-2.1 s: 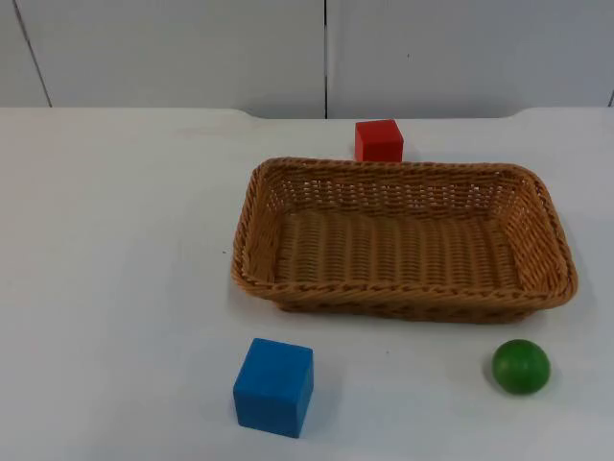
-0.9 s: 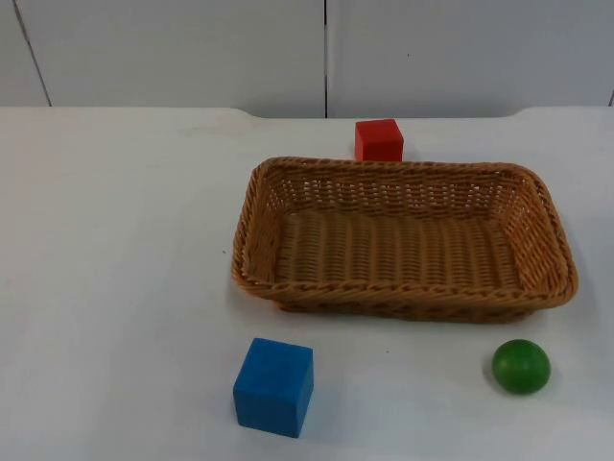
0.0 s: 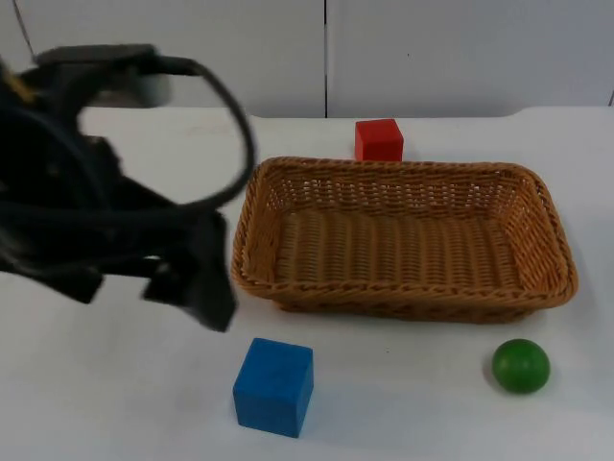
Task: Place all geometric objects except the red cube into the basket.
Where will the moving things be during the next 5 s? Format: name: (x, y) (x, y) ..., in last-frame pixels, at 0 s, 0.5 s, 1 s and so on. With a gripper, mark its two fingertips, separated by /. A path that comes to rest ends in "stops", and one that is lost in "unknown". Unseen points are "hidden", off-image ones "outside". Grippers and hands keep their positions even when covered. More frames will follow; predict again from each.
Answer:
blue cube: (273, 387) (273, 387) (264, 384) (252, 380) (249, 352) (284, 239) (326, 196) (338, 238) (345, 238) stops
robot's left gripper: (90, 301)/(193, 320) (216, 311)/(318, 337) (232, 370)/(327, 391) (247, 397)/(306, 411) (231, 348)/(282, 371) (271, 236)/(321, 259) (315, 190)/(357, 205) (327, 239)/(365, 254) (326, 211)/(395, 228) (266, 86)/(344, 112) (194, 152)/(271, 179)

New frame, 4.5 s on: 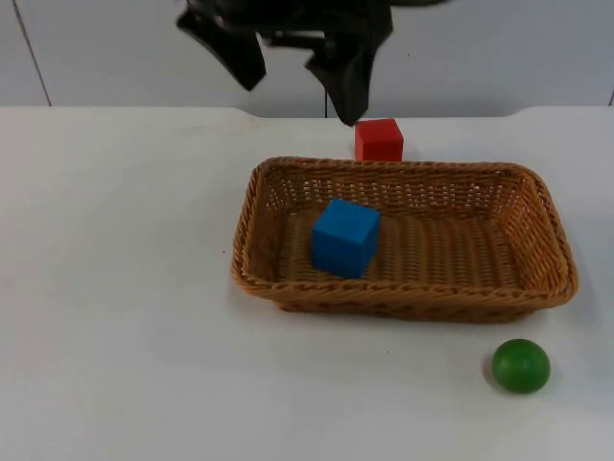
green ball: (521, 366) (521, 366) (521, 366) (521, 366) (521, 366) (521, 366) (521, 366) (521, 366) (516, 352) (508, 329) (596, 257)
robot's left gripper: (266, 86)/(344, 112) (194, 152)/(271, 179) outside/(21, 273) outside outside outside outside outside outside stops
robot's right gripper: outside outside outside outside outside outside (516, 348)/outside (485, 377)/(586, 363) (505, 363)/(549, 358) (493, 323)/(538, 317) outside

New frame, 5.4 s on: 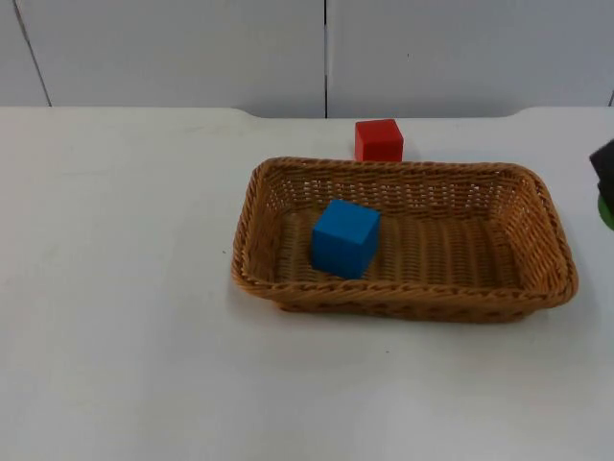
green ball: (612, 204) (546, 206) (459, 214) (451, 228) (445, 211) stops
robot's right gripper: outside (534, 204)/(574, 194) (441, 209)/(474, 201) (426, 205)/(487, 190) outside outside outside outside outside stops

